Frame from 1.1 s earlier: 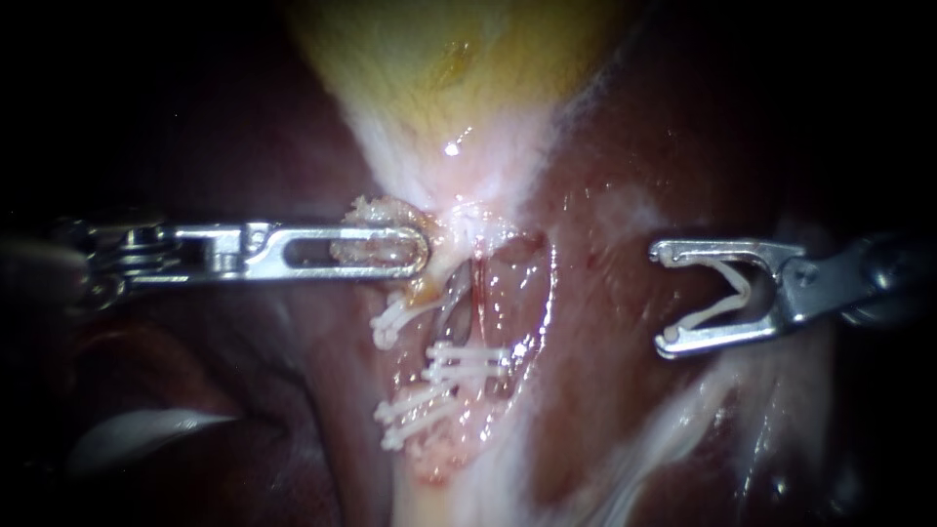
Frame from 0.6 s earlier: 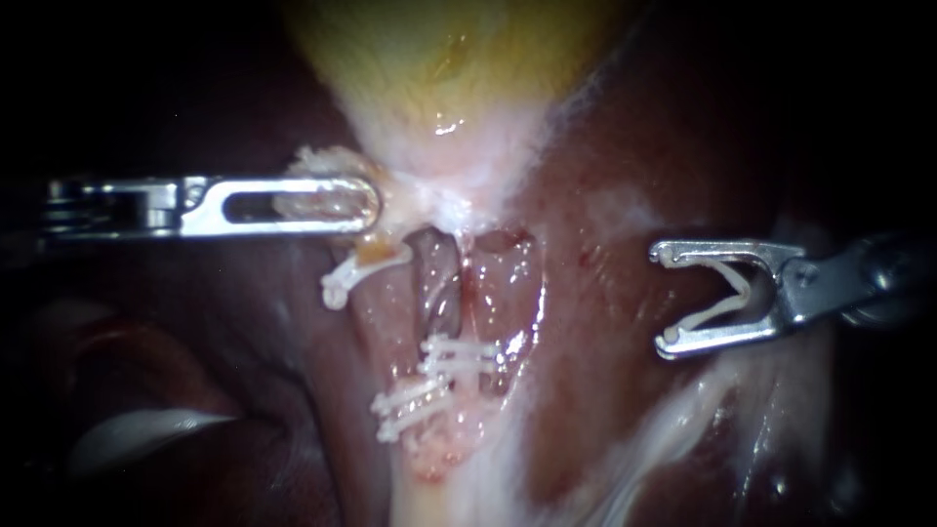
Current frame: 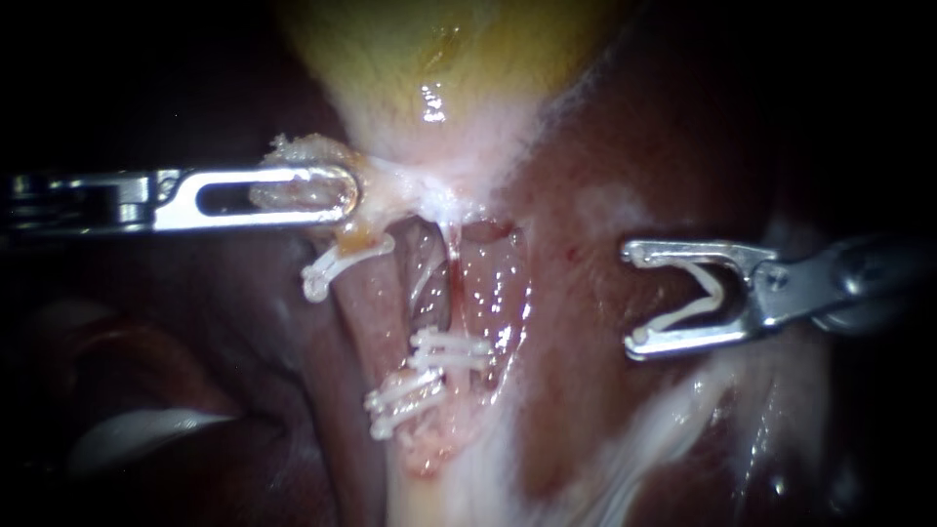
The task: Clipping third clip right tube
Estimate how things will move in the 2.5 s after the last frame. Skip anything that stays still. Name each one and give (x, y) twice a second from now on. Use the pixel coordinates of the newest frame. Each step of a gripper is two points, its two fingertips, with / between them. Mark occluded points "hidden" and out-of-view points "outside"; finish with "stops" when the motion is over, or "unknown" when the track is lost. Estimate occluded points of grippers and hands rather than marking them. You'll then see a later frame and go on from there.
white surgical clip: (682, 296) (562, 288) (502, 293) (484, 293) (476, 292) (469, 290)
right gripper: (624, 250)/(627, 348) (512, 252)/(502, 334) (462, 258)/(448, 329) (443, 260)/(431, 326) (432, 260)/(423, 324) (421, 260)/(415, 322)

